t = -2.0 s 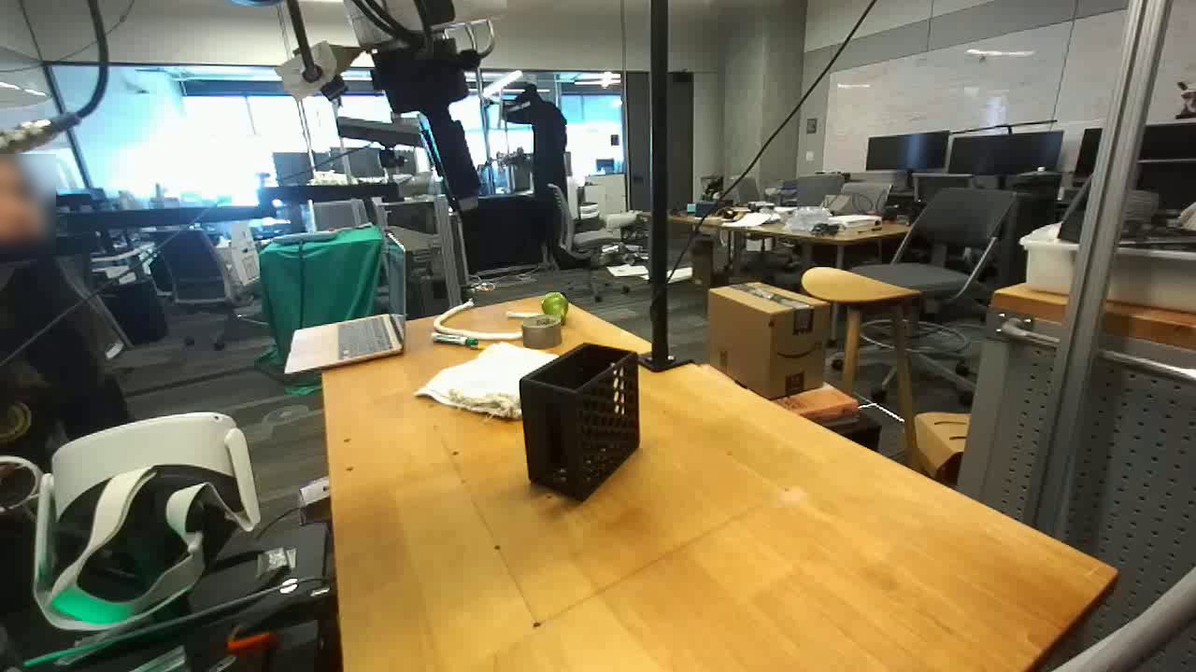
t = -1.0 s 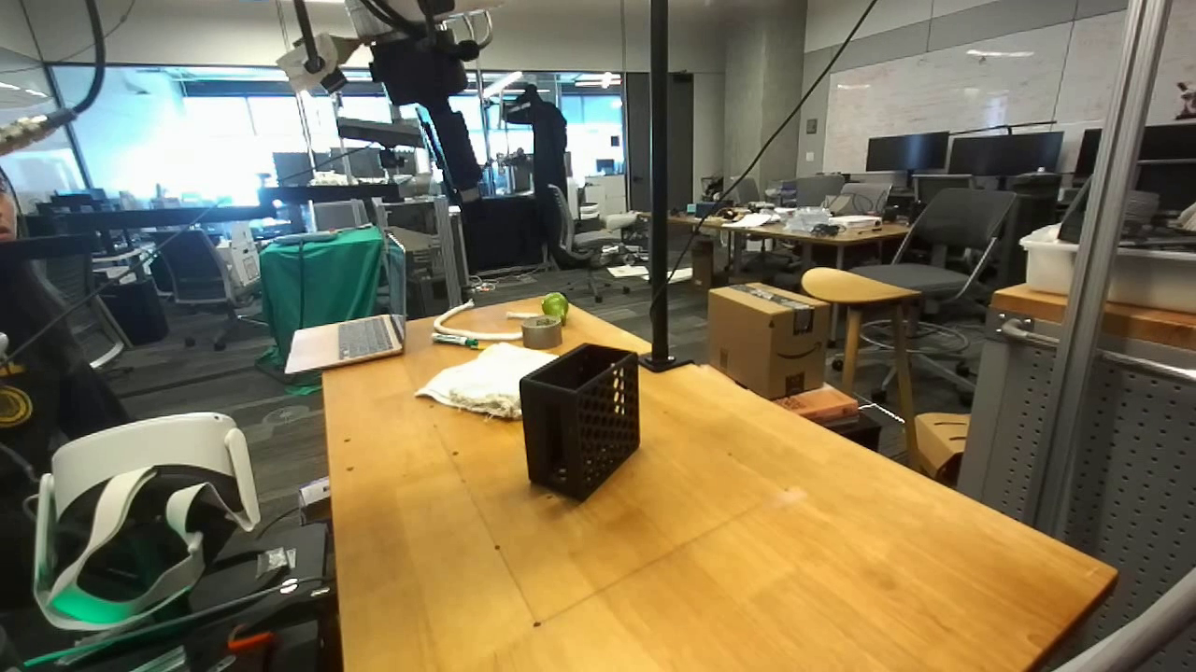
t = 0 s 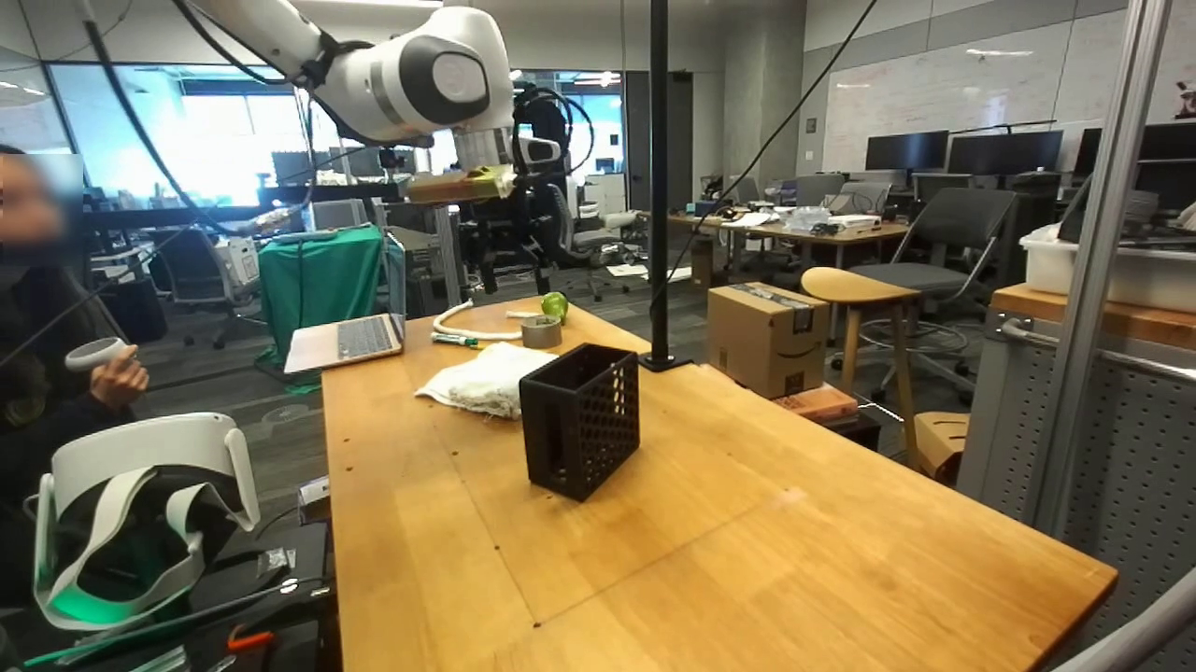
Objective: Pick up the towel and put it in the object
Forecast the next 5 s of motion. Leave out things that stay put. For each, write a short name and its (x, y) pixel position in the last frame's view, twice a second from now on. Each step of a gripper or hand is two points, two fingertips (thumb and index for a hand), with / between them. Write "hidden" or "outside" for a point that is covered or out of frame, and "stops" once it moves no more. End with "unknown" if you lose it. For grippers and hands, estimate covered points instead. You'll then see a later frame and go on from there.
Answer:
white towel: (488, 381) (486, 381) (485, 381) (485, 381) (488, 382) (484, 374) (465, 347) (461, 306) (492, 275) (553, 292) (563, 307)
human hand: (133, 347)/(140, 364) (116, 367)/(128, 379) (99, 387)/(116, 395) (86, 403)/(107, 407) outside outside outside outside outside (20, 421)/(35, 442) (13, 409)/(28, 446)
gripper: (544, 292)/(495, 293) (536, 323)/(486, 325) (524, 372)/(474, 370) (522, 391)/(477, 389) (511, 397)/(494, 395) (494, 378)/(494, 378) (475, 343)/(475, 343) (477, 297)/(476, 297) (509, 258)/(508, 258) (573, 279)/(573, 279) (577, 297)/(577, 296)

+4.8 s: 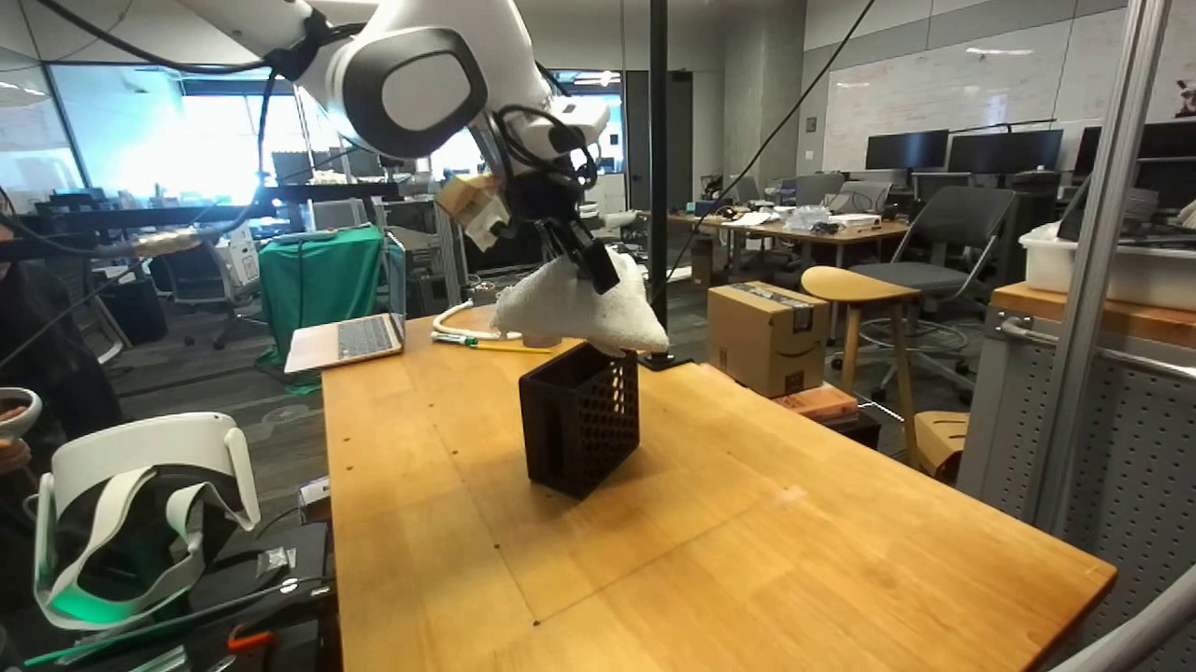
white towel: (581, 304) (536, 312) (519, 320) (510, 328) (521, 325) (549, 329) (560, 336) (562, 343) (564, 349) (559, 353) (551, 356)
human hand: (13, 409)/(28, 446) outside outside outside (17, 409)/(28, 431) (25, 443)/(54, 441) (28, 461)/(62, 453) (27, 463)/(56, 464) (26, 466)/(50, 475) (20, 447)/(37, 461) (12, 419)/(22, 439)
gripper: (595, 295)/(594, 294) (548, 300)/(548, 300) (519, 339)/(519, 339) (516, 332)/(516, 332) (530, 314)/(530, 314) (563, 316)/(563, 316) (587, 361)/(587, 361) (581, 373)/(581, 373) (580, 386)/(580, 385) (575, 387)/(578, 378) (550, 347)/(557, 326)

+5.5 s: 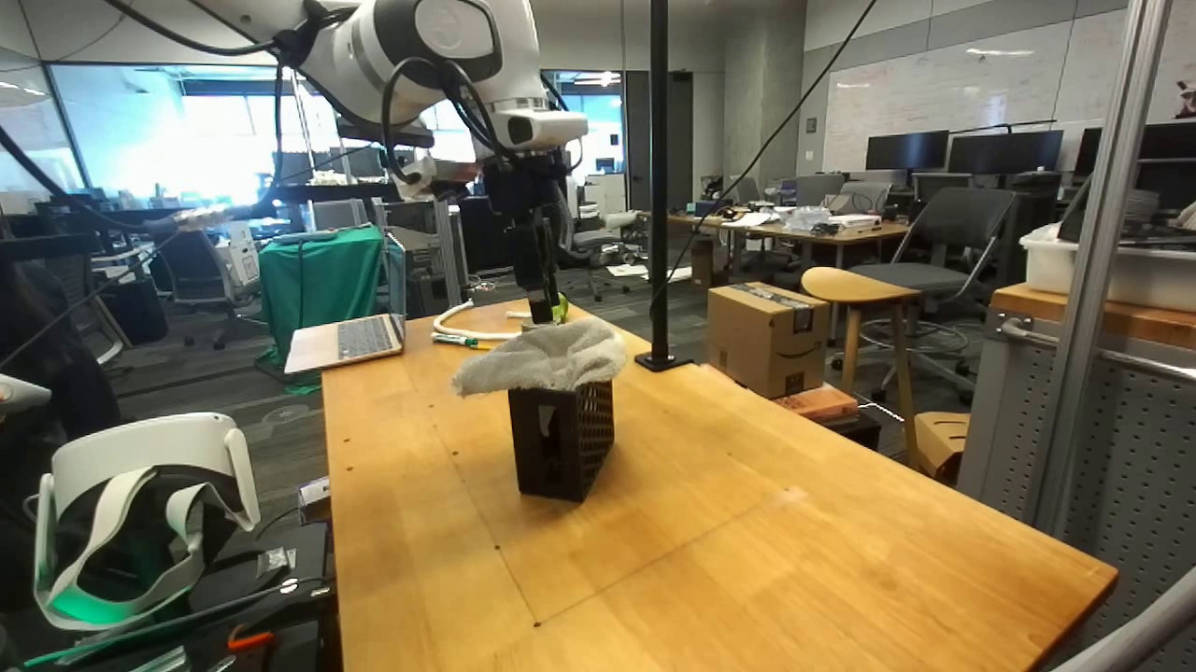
white towel: (544, 358) (544, 358) (544, 359) (544, 360) (549, 362) (554, 382) (549, 386) (542, 386) stops
human hand: (4, 394)/(8, 418) (23, 414)/(23, 434) (39, 434)/(36, 450) (31, 453)/(45, 455) (20, 496)/(35, 507) (17, 525)/(30, 540) outside outside outside outside outside
gripper: (545, 320)/(552, 306) (563, 321)/(565, 317) (570, 343)/(570, 342) (567, 360)/(567, 359) (566, 372)/(567, 371) (558, 423)/(559, 422) (559, 425)/(559, 423) (553, 411)/(553, 410) (540, 369)/(540, 368) (511, 323)/(512, 323) (487, 328)/(488, 328)

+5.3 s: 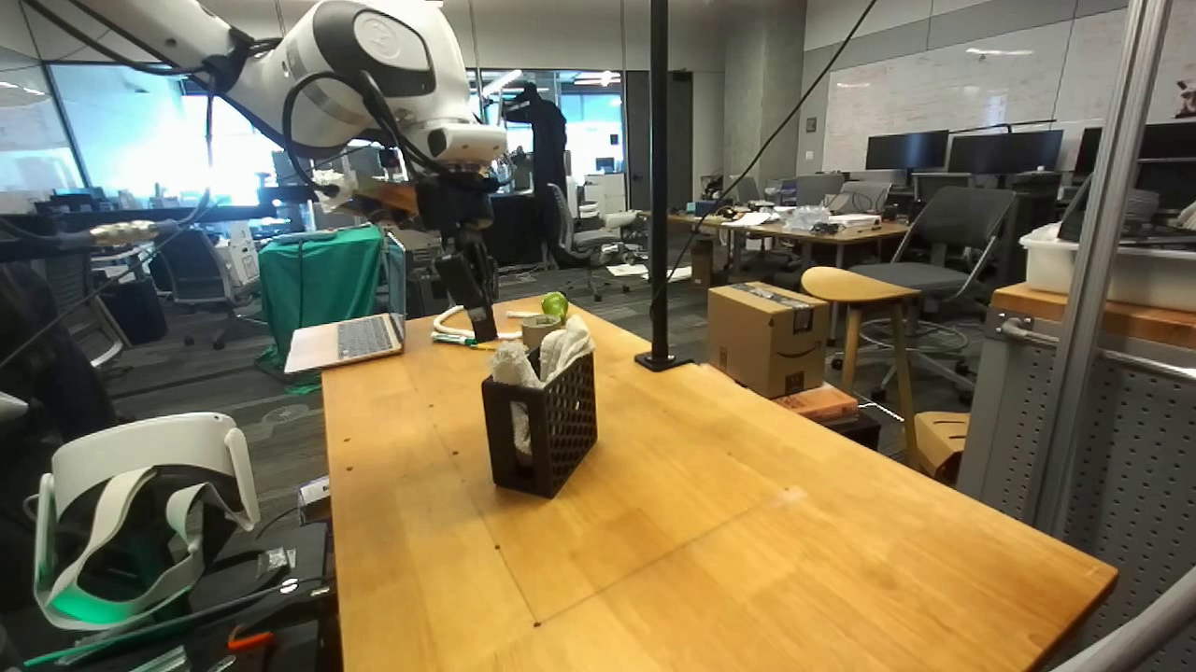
human hand: outside (22, 426)/(19, 446) (17, 431)/(16, 450) (14, 450)/(16, 468) (32, 478)/(34, 495) (37, 475)/(38, 492) (29, 398)/(23, 419) (48, 376)/(48, 397) (97, 380)/(103, 399) (117, 386)/(123, 401) (89, 386)/(93, 402)
gripper: (489, 340)/(490, 340) (514, 361)/(515, 360) (538, 369)/(539, 368) (540, 377)/(540, 376) (550, 413)/(550, 412) (566, 416)/(566, 415) (563, 405)/(563, 404) (551, 350)/(551, 349) (580, 300)/(580, 300) (606, 294)/(605, 293) (598, 311)/(598, 311)

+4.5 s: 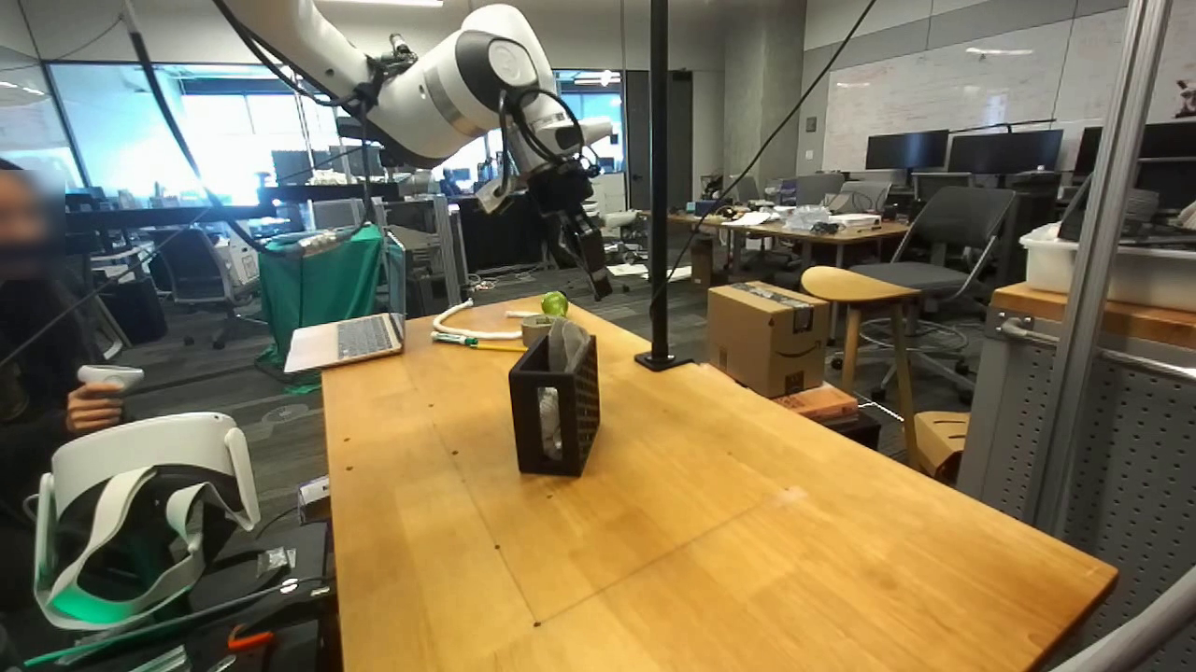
white towel: (557, 388) (557, 388) (557, 388) (557, 390) (557, 393) (558, 396) (559, 400) (563, 403) (571, 401) stops
human hand: (118, 386)/(123, 401) (86, 386)/(90, 402) (43, 390)/(43, 409) (27, 387)/(28, 407) (25, 400)/(24, 420) (30, 421)/(28, 442) (39, 449)/(36, 469) (44, 476)/(42, 496) (33, 505)/(38, 523) (33, 501)/(39, 520) (46, 453)/(46, 472)
gripper: (607, 295)/(606, 294) (597, 311)/(597, 311) (589, 319)/(588, 319) (573, 329)/(573, 328) (559, 330)/(559, 330) (559, 349)/(559, 348) (567, 364)/(567, 364) (571, 400)/(571, 399) (577, 407)/(577, 405) stops

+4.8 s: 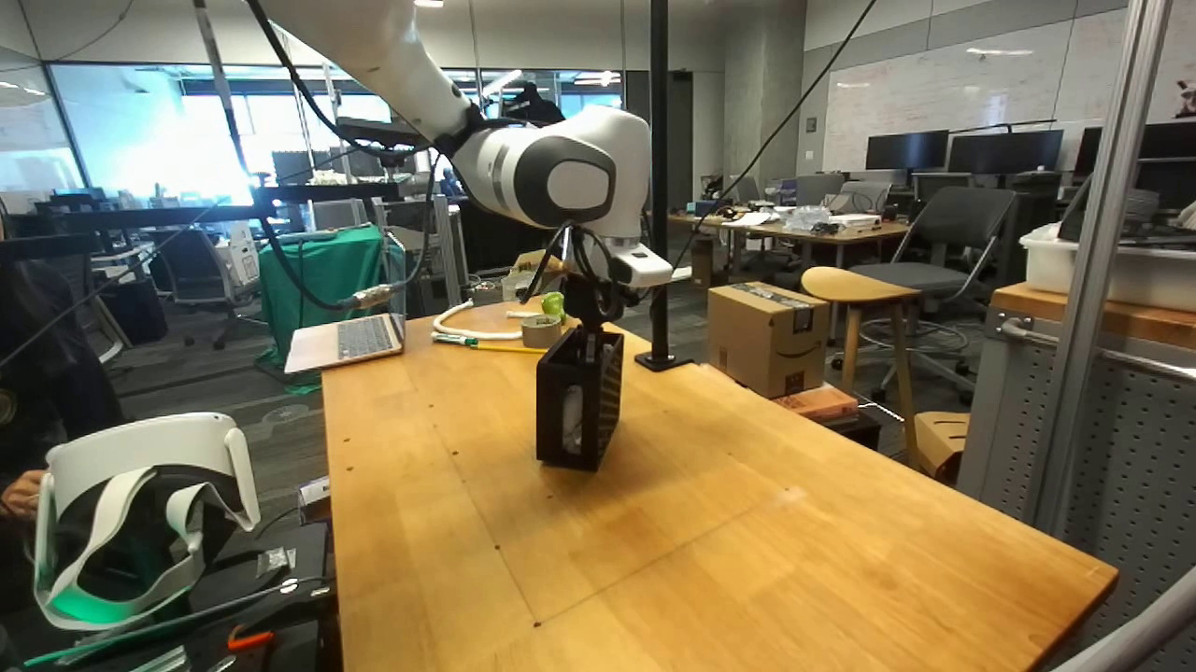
white towel: (579, 401) (576, 398) (576, 395) (576, 394) (576, 394) (576, 394) (576, 395) (576, 399) (580, 401) (591, 401) (604, 399)
human hand: (41, 474)/(43, 493) (53, 422)/(50, 440) (58, 399)/(54, 418) (82, 394)/(78, 413) (109, 396)/(104, 414) (106, 408)/(96, 425) (91, 424)/(79, 440) (58, 458)/(51, 478) (41, 488)/(39, 507) outside (41, 483)/(39, 502)
gripper: (581, 408)/(581, 407) (580, 398)/(579, 397) (580, 371)/(580, 370) (594, 330)/(594, 330) (598, 318)/(597, 318) (597, 324)/(597, 324) (596, 345)/(596, 344) (594, 359)/(594, 359) (593, 391)/(593, 390) (600, 398)/(600, 397) (609, 399)/(609, 398)

